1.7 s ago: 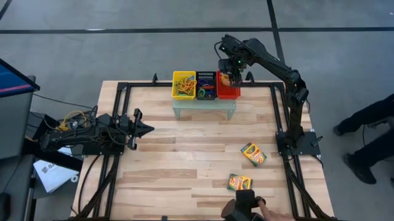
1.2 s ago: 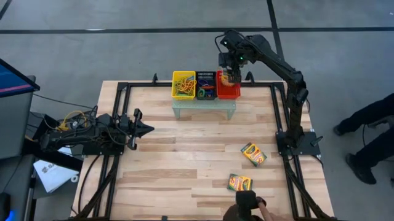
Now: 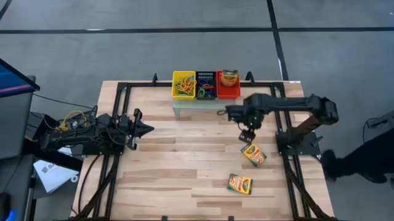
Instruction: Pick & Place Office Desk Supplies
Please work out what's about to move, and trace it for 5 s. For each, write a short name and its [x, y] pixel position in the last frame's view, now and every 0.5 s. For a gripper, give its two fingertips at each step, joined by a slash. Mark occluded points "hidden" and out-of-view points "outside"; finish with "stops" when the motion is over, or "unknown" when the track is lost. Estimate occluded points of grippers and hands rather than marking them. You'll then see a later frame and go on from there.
yellow and green crayon box: [254, 154] [254, 155] [254, 155] [253, 160] [247, 159] [236, 155] [229, 152] stops
robot's right gripper: [249, 135]/[254, 126] [254, 154]/[260, 143] [255, 157]/[261, 147] [255, 158]/[257, 155] [255, 157]/[255, 156] [238, 149]/[238, 149] [229, 146]/[229, 146] [235, 159]/[237, 150] stops

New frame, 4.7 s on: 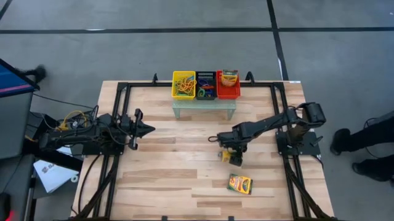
yellow and green crayon box: [230, 156] [229, 155] [228, 154] [226, 151] [212, 145] [208, 146] [210, 149] [210, 148] [211, 145] [213, 143] [213, 143]
robot's right gripper: [235, 163]/[239, 150] [234, 162]/[237, 148] [234, 159]/[235, 148] [234, 158]/[235, 150] [214, 152]/[215, 144] [210, 152]/[211, 144] [215, 157]/[216, 148] [215, 157]/[216, 146] [212, 147]/[213, 138] [216, 142]/[216, 140] [209, 147]/[211, 135]

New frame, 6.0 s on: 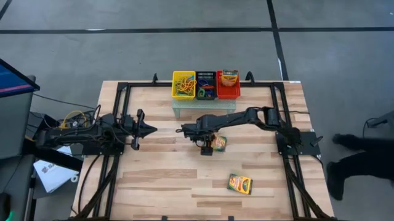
yellow and green crayon box: [215, 143] [205, 143] [193, 142] [198, 142] [199, 144] [198, 148] [197, 151] [205, 151] [213, 150] [214, 150] [215, 134]
robot's right gripper: [207, 149]/[209, 135] [208, 149]/[209, 138] [189, 147]/[189, 134] [197, 145]/[199, 133] [193, 148]/[194, 136] [193, 151]/[194, 140] [194, 157]/[195, 145] [201, 157]/[202, 142] [209, 156]/[206, 141] [213, 155]/[208, 142] [214, 154]/[211, 146]

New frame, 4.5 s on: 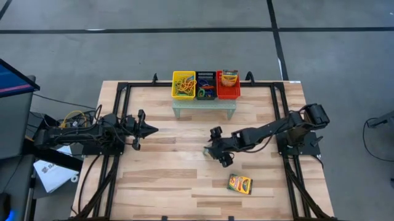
yellow and green crayon box: [214, 150] [215, 134] [217, 118] [219, 101] [229, 79] [229, 80] [229, 81] stops
robot's right gripper: [213, 155]/[208, 142] [214, 154]/[211, 146] [213, 150]/[211, 147] [225, 106]/[225, 101] [232, 82]/[233, 77] [229, 85]/[229, 81] [230, 84]/[231, 80] [230, 85]/[230, 81] [230, 86]/[230, 80] [231, 85]/[232, 77] [231, 83]/[232, 74]

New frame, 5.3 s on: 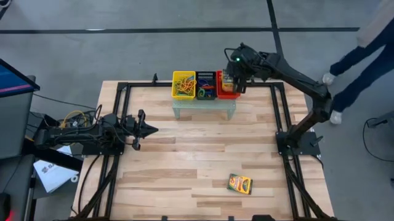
yellow and green crayon box: [240, 184] [240, 184] [240, 184] [239, 184] [238, 184] [234, 183] [231, 183] stops
robot's right gripper: [233, 77]/[234, 68] [236, 116]/[238, 106] [248, 169]/[256, 164] [253, 184]/[262, 183] [248, 187]/[256, 187] [245, 189]/[253, 188] [242, 190]/[249, 190] [240, 188]/[248, 188] [242, 187]/[245, 187] [243, 186]/[243, 186] [243, 186]/[247, 186]

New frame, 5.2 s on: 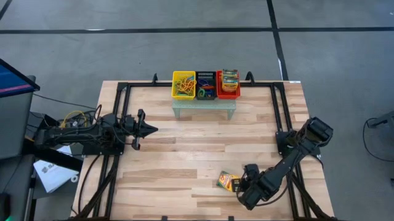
yellow and green crayon box: [229, 182] [224, 179] [220, 177] [220, 177] [219, 176] [218, 175] [218, 174] [217, 174] [219, 170] [226, 151] [225, 120]
robot's right gripper: [242, 186]/[249, 185] [238, 187]/[243, 187] [234, 188]/[239, 188] [230, 183]/[235, 183] [229, 181]/[234, 181] [228, 178]/[233, 178] [226, 178]/[231, 178] [225, 177]/[227, 177] [226, 176]/[226, 176] [233, 152]/[233, 152] [239, 109]/[239, 109]

